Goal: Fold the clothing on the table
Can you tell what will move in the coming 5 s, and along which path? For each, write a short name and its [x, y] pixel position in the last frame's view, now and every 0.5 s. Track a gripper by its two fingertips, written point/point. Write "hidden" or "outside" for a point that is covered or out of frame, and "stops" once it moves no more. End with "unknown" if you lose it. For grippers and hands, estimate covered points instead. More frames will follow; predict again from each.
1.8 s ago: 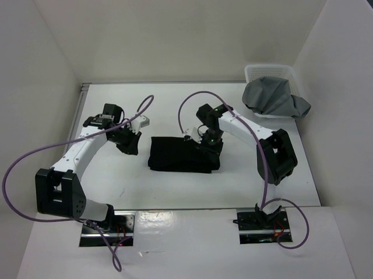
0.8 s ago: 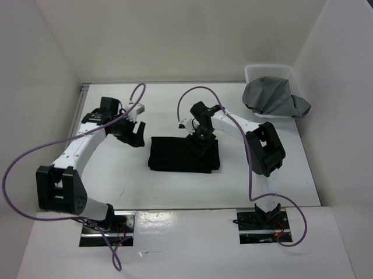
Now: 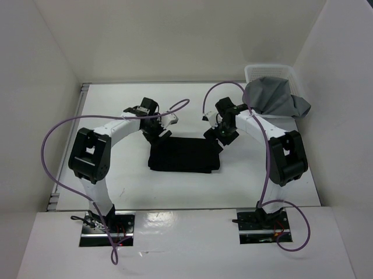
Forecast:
black garment: [184, 155] [184, 154] [182, 152] [178, 147] [176, 145] [175, 145] [175, 147] [175, 148] [176, 147] [177, 139] [177, 132]
robot's left gripper: [154, 137]/[161, 147] [159, 142]/[160, 143] [159, 143]/[160, 143] [146, 143]/[146, 143] [145, 144]/[146, 144] [146, 145]/[146, 145] [146, 146]/[146, 146] [146, 146]/[147, 146] [146, 145]/[147, 145] [150, 131]/[150, 131] [152, 136]/[153, 136]
robot's right gripper: [216, 154]/[227, 144] [216, 153]/[226, 144] [214, 151]/[224, 142] [211, 146]/[221, 138] [202, 147]/[210, 144] [199, 150]/[205, 149] [198, 152]/[204, 152] [198, 154]/[202, 155] [199, 154]/[199, 154] [208, 133]/[208, 133] [198, 129]/[199, 129]

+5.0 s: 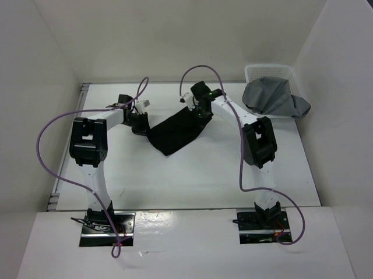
black garment: [178, 131] [174, 135] [170, 137] [169, 139] [167, 141] [166, 143] stops
robot's left gripper: [152, 136]/[153, 136] [153, 136]/[153, 136] [153, 137]/[154, 137] [154, 137]/[154, 137] [155, 137]/[156, 137] [156, 138]/[156, 138] [157, 138]/[157, 138] [146, 136]/[154, 134] [118, 130]/[128, 130] [167, 129]/[171, 132] [160, 156]/[162, 155]
robot's right gripper: [201, 128]/[201, 127] [196, 133]/[196, 133] [186, 132]/[186, 131] [185, 139]/[185, 139] [174, 146]/[174, 146] [171, 151]/[171, 150] [171, 164]/[170, 150] [180, 138]/[183, 124] [208, 136]/[216, 124] [221, 147]/[230, 136] [222, 148]/[232, 138]

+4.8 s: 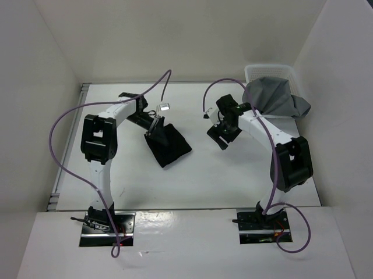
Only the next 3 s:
robot's left gripper: [166, 144]/[168, 145] [155, 165]/[156, 162] [149, 161]/[151, 160] [109, 135]/[120, 137] [67, 146]/[86, 139] stops
robot's right gripper: [222, 148]/[232, 138] [221, 149]/[231, 139] [221, 149]/[230, 139] [237, 132]/[252, 125] [275, 138]/[293, 143] stops

